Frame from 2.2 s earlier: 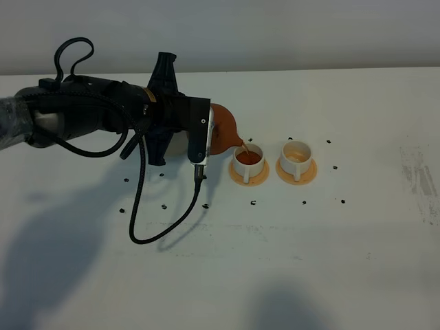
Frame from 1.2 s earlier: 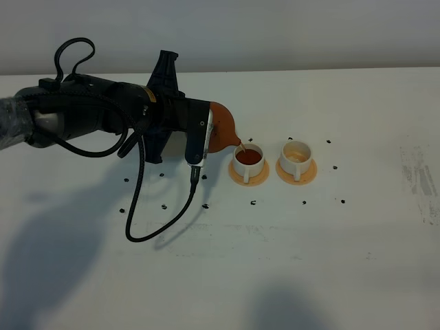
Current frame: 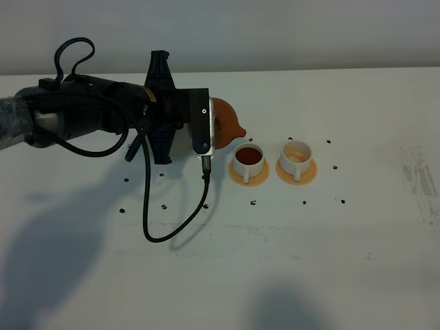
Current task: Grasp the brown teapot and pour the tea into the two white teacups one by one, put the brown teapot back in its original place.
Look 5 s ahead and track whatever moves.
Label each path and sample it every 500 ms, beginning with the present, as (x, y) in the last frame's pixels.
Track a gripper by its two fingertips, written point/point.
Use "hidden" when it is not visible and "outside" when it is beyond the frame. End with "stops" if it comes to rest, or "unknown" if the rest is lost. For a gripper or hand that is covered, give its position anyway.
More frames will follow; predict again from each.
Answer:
brown teapot: (212, 123) (214, 124) (213, 121) (200, 134) (188, 155) (186, 170) (185, 158) (211, 127) (234, 111) (254, 119) (256, 118)
black robot gripper: (184, 122)/(184, 112) (186, 123)/(185, 114) (186, 126)/(183, 117) (175, 144)/(169, 136) (164, 167)/(157, 159) (162, 182)/(156, 174) (162, 171)/(155, 163) (184, 135)/(179, 126) (206, 114)/(202, 104) (225, 116)/(224, 106) (228, 113)/(228, 102)

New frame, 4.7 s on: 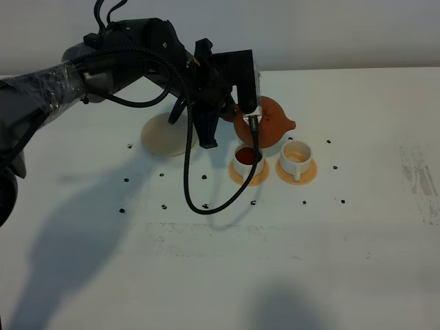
black robot gripper: (230, 117)/(229, 107) (227, 110)/(227, 100) (233, 111)/(234, 100) (235, 111)/(237, 101) (236, 111)/(239, 101) (236, 109)/(239, 100) (234, 109)/(238, 99) (233, 108)/(237, 98) (234, 108)/(238, 98) (235, 107)/(240, 98) (237, 107)/(242, 98)

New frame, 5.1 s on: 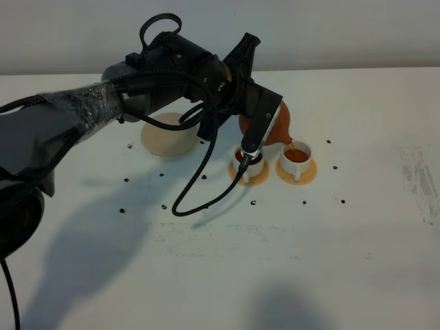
brown teapot: (264, 120) (267, 116) (269, 113) (268, 114) (268, 115) (270, 115) (269, 115) (270, 115) (274, 118) (274, 123) (288, 130)
black robot gripper: (238, 107)/(243, 98) (241, 103)/(245, 94) (243, 102)/(248, 93) (242, 102)/(248, 93) (242, 102)/(248, 93) (244, 102)/(250, 93) (244, 102)/(250, 93) (244, 103)/(250, 94) (247, 107)/(252, 97) (247, 112)/(250, 102) (259, 123)/(258, 113)

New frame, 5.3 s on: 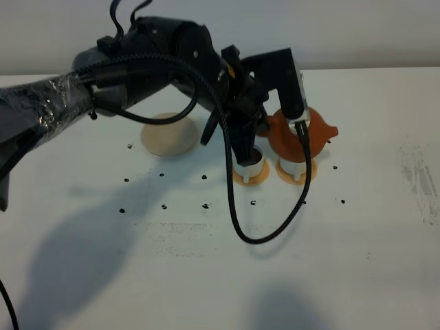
brown teapot: (298, 134) (293, 158) (290, 182) (288, 206) (275, 194) (236, 152) (178, 123) (158, 120) (158, 125) stops
black robot gripper: (266, 131)/(263, 120) (262, 158)/(259, 147) (260, 187)/(257, 176) (260, 211)/(256, 200) (249, 199)/(244, 189) (211, 162)/(205, 153) (158, 139)/(151, 132) (140, 137)/(132, 131) (141, 142)/(134, 136) stops

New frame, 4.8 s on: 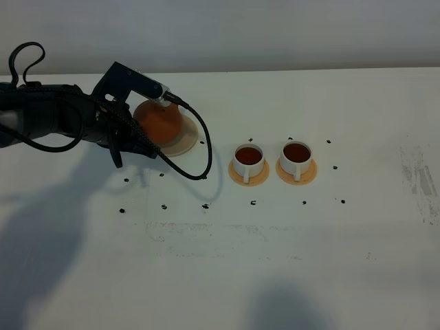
black robot gripper: (140, 140)/(132, 133) (142, 146)/(134, 140) (141, 145)/(133, 139) (144, 149)/(127, 134) (88, 150)/(71, 128) outside outside outside outside outside outside

